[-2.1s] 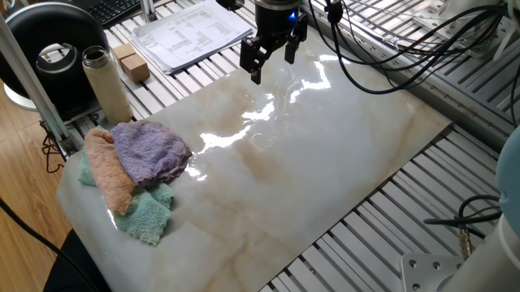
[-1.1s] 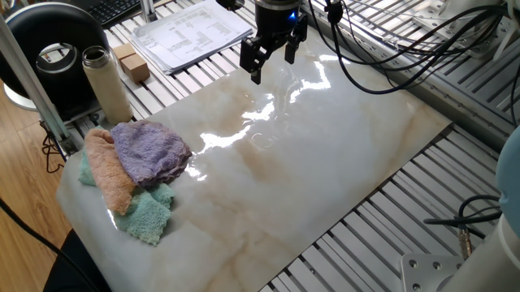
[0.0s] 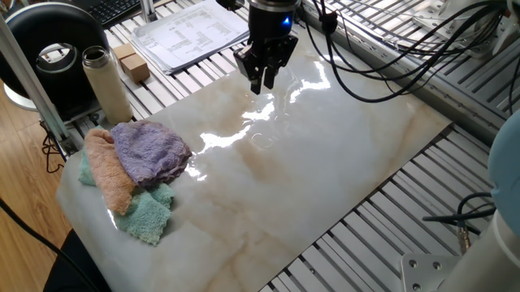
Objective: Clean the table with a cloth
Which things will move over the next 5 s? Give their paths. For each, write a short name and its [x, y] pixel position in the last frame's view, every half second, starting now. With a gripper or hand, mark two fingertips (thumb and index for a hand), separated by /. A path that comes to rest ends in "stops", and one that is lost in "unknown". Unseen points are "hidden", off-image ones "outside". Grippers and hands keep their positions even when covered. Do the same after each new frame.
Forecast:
gripper: [254, 92]/[268, 86] [244, 93]/[258, 88] [231, 93]/[250, 86] [212, 97]/[232, 90] [195, 100]/[214, 93] [175, 108]/[194, 101] [160, 119]/[183, 112] [148, 131]/[173, 124] [140, 136]/[165, 128] [130, 137]/[158, 128] [126, 137]/[153, 129]

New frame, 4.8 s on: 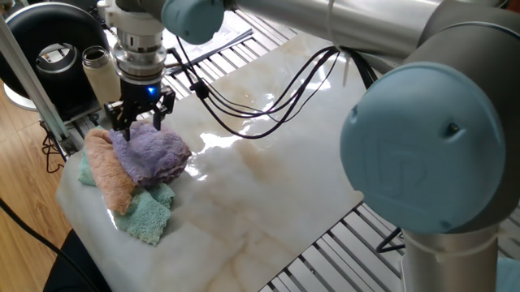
purple cloth: [150, 152] [149, 152] [149, 152] [153, 152] [162, 150] [163, 150] stops
gripper: [128, 137]/[155, 128] [126, 138]/[152, 130] [138, 138]/[139, 137] [141, 135]/[142, 135] [156, 129]/[157, 129] [150, 133]/[176, 122] [128, 132]/[160, 118] [119, 132]/[153, 115] [123, 130]/[153, 112] [124, 132]/[153, 115] [130, 137]/[158, 120]

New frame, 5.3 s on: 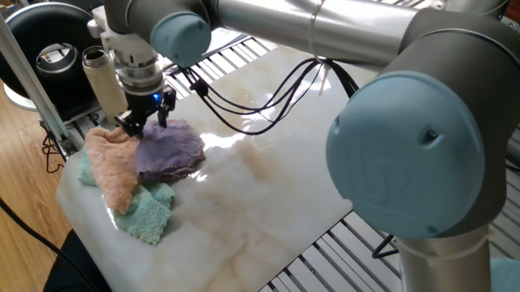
purple cloth: [168, 151] [176, 147] [182, 145] [192, 144] [206, 141] [222, 135] [234, 125] [245, 118] [255, 112] [260, 110] [268, 108]
gripper: [150, 135]/[155, 131] [157, 131]/[157, 131] [161, 127]/[161, 127] [163, 126]/[163, 126] [189, 123]/[190, 123] [205, 118]/[205, 118] [219, 109]/[219, 109] [227, 104]/[228, 103] [246, 99]/[246, 99] [254, 98]/[255, 98] [269, 95]/[270, 95]

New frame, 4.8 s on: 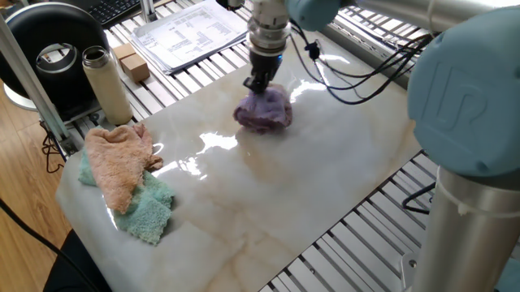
purple cloth: [263, 109] [275, 106] [279, 105] [281, 106] [283, 108] [284, 110] [284, 111] [281, 113] [272, 116] [269, 116] [266, 116]
gripper: [259, 96]/[259, 96] [276, 96]/[276, 95] [283, 97]/[283, 96] [285, 98]/[285, 98] [285, 98]/[285, 98] [281, 97]/[282, 97] [283, 92]/[283, 92] [271, 95]/[272, 95] [251, 101]/[251, 101] [258, 96]/[258, 95] [247, 100]/[248, 100]

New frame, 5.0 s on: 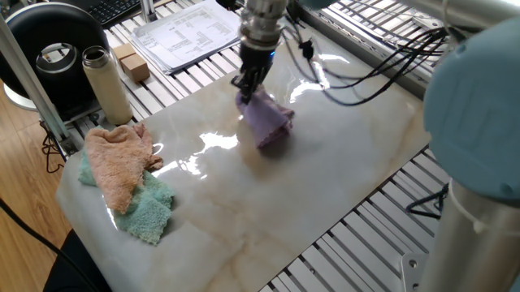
purple cloth: [266, 116] [254, 125] [244, 132] [239, 134] [241, 135] [245, 135] [250, 134] [257, 132] [269, 129] [281, 125] [291, 123]
gripper: [245, 102]/[245, 101] [235, 109]/[235, 109] [219, 121]/[220, 121] [213, 123]/[213, 122] [218, 124]/[219, 124] [242, 123]/[242, 123] [245, 123]/[245, 123] [246, 124]/[246, 124] [263, 117]/[263, 117] [277, 113]/[277, 112] [280, 113]/[280, 113]

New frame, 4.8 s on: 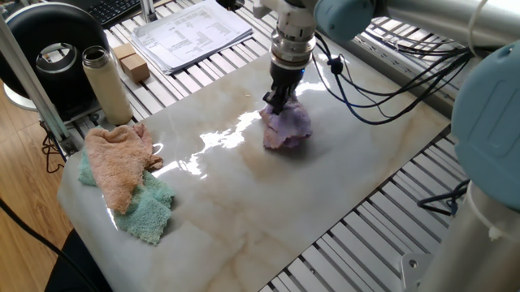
purple cloth: [286, 124] [297, 122] [310, 119] [325, 112] [330, 111] [339, 109] [335, 110] [331, 112] [326, 117] stops
human hand: outside outside outside outside outside outside outside outside outside [140, 213]/[160, 189] [152, 156]/[177, 136]
gripper: [278, 113]/[278, 113] [290, 112]/[290, 112] [310, 105]/[311, 105] [323, 101]/[323, 101] [327, 99]/[327, 98] [337, 89]/[337, 88] [330, 87]/[330, 87] [314, 95]/[329, 74] [315, 95]/[324, 76] [321, 90]/[321, 90] [316, 94]/[316, 94]

